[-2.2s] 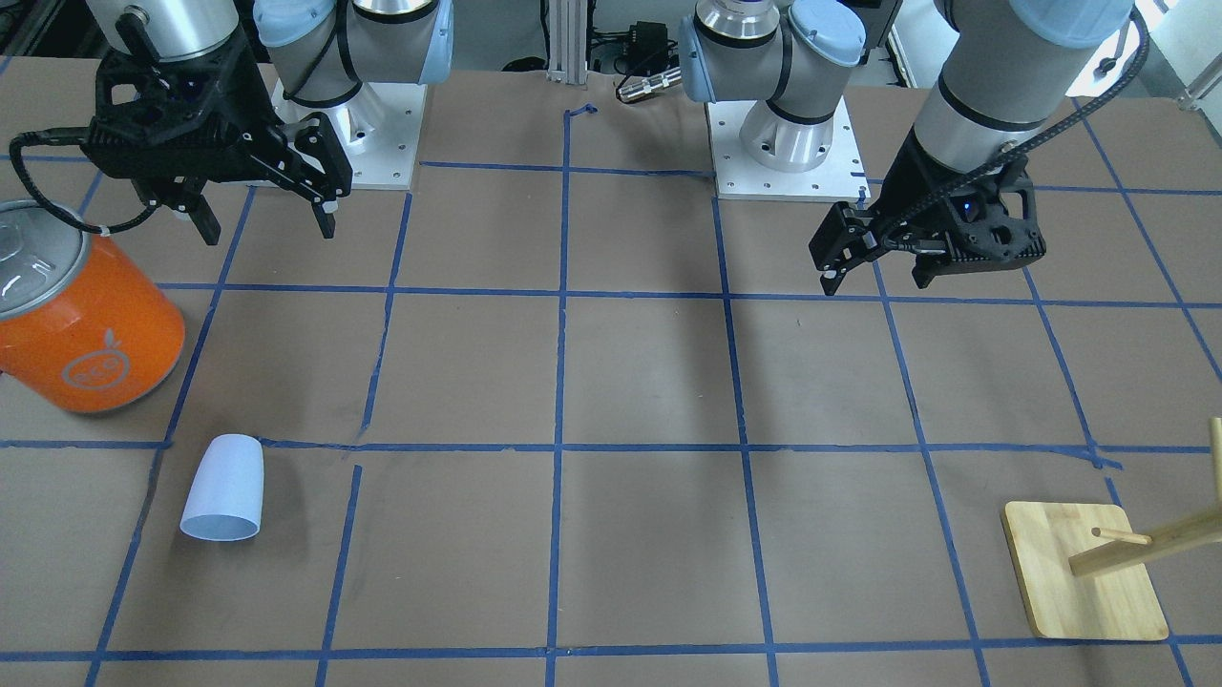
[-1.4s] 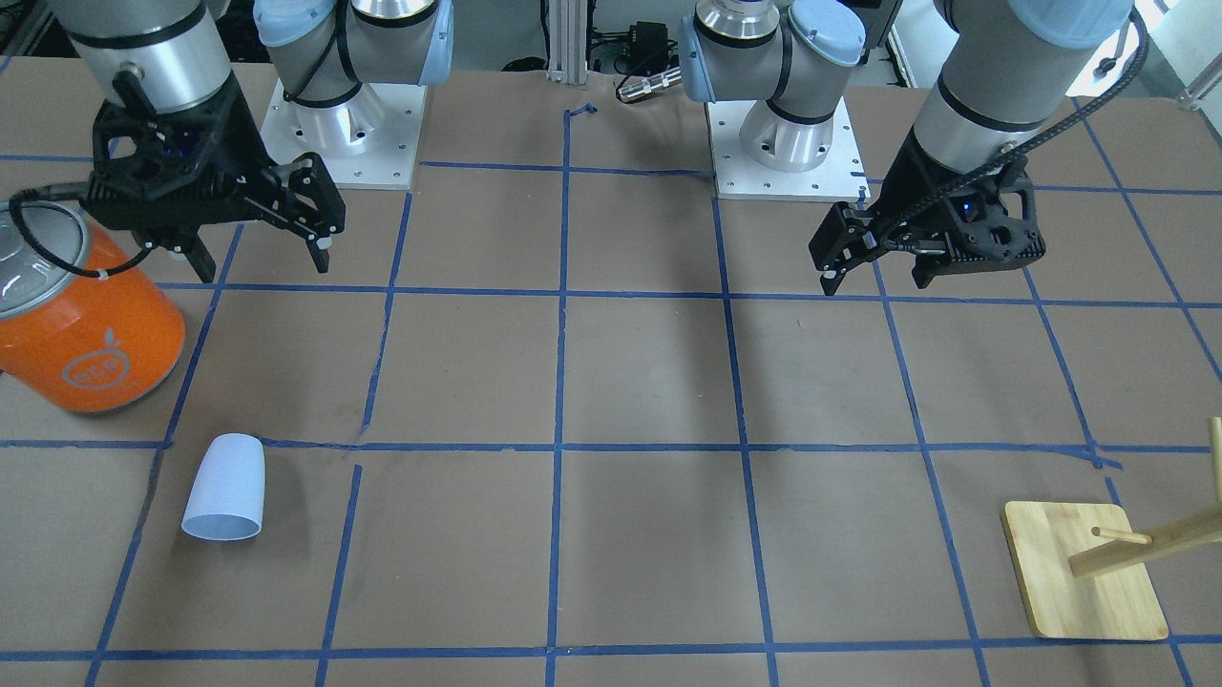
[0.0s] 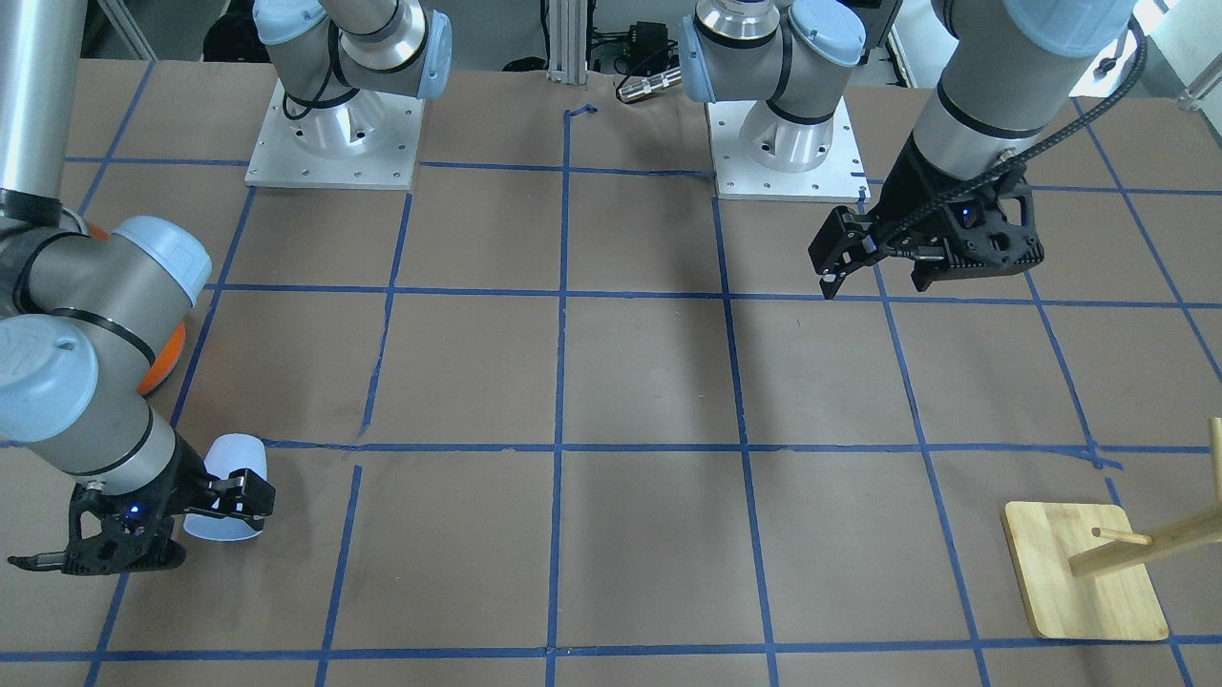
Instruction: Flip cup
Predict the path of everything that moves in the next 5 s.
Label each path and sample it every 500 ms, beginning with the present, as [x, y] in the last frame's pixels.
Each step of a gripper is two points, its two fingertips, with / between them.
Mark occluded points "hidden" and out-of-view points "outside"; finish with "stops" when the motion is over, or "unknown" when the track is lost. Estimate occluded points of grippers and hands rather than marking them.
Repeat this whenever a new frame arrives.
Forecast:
pale blue cup: [225, 489] [230, 489] [231, 489] [231, 489] [231, 489] [324, 478] [430, 466] [526, 456] [550, 451] [575, 447] [595, 447]
robot's right gripper: [259, 522]/[175, 529] [269, 506]/[188, 516] [272, 511]/[192, 522] [276, 508]/[196, 523] [269, 505]/[191, 525] [259, 510]/[185, 530] [384, 488]/[314, 522] [560, 427]/[514, 475] [608, 402]/[592, 458] [619, 416]/[615, 471] [622, 414]/[618, 474]

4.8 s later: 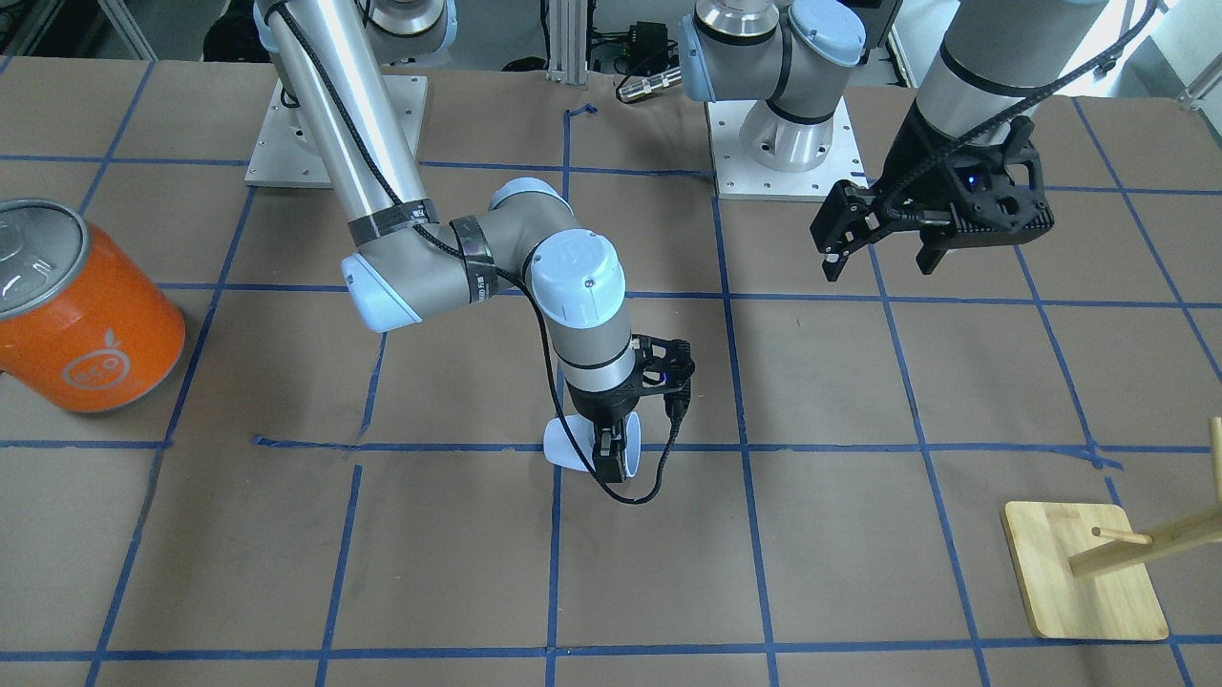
pale blue cup: [590, 445] [604, 450] [605, 450] [605, 450] [605, 450] [605, 450] [605, 450] [605, 450] [624, 457] [647, 465] [753, 490]
robot's left gripper: [918, 269]/[832, 276] [917, 268]/[831, 275] [915, 271]/[829, 278] [911, 280]/[827, 287] [836, 345]/[763, 344] [750, 423]/[689, 419] [691, 449]/[634, 443] [652, 450]/[598, 443] [624, 448]/[600, 446] [625, 468]/[618, 469] [680, 476]/[675, 477]
robot's right gripper: [622, 418]/[619, 473] [625, 408]/[620, 470] [609, 358]/[581, 420] [494, 290]/[425, 343] [388, 236]/[289, 260] [341, 238]/[237, 239] [303, 242]/[197, 238] stops

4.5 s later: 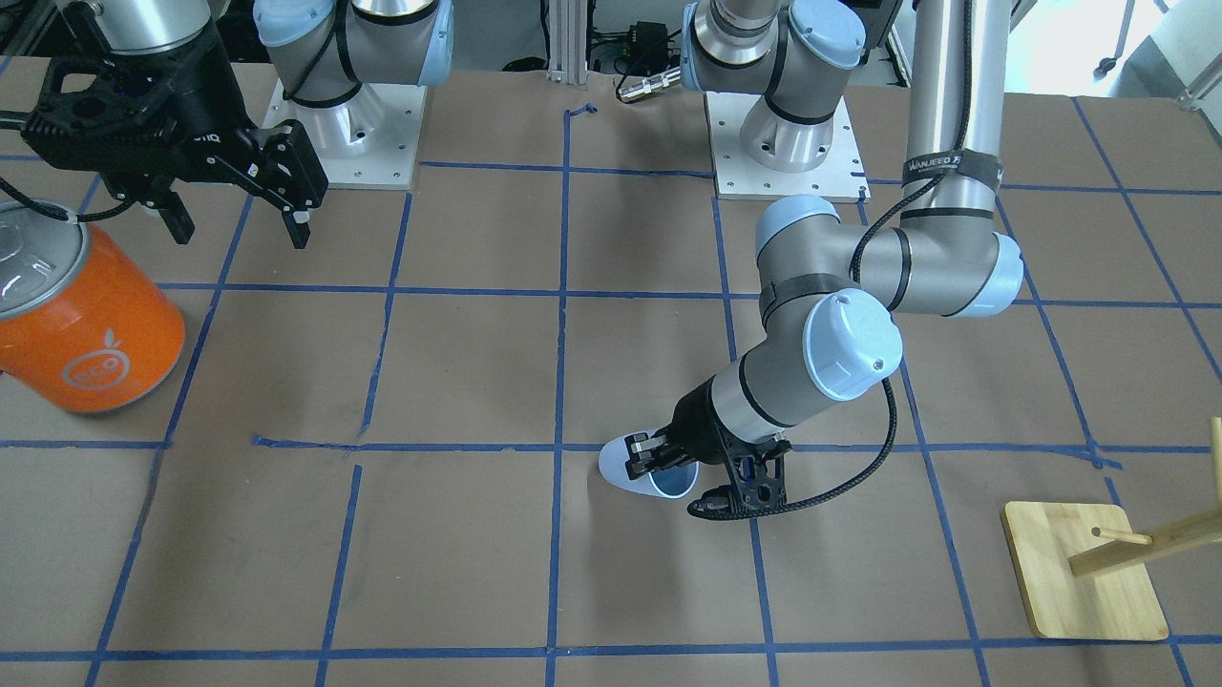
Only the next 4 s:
pale blue cup: [649, 466] [762, 492] [867, 517] [875, 520] stops
robot's left gripper: [627, 469]/[622, 470] [689, 477]/[685, 478] [830, 518]/[824, 519] [882, 535]/[877, 535] [874, 540]/[869, 541] [887, 535]/[862, 539] [928, 433]/[844, 448] [935, 310]/[846, 325] [878, 278]/[791, 284]

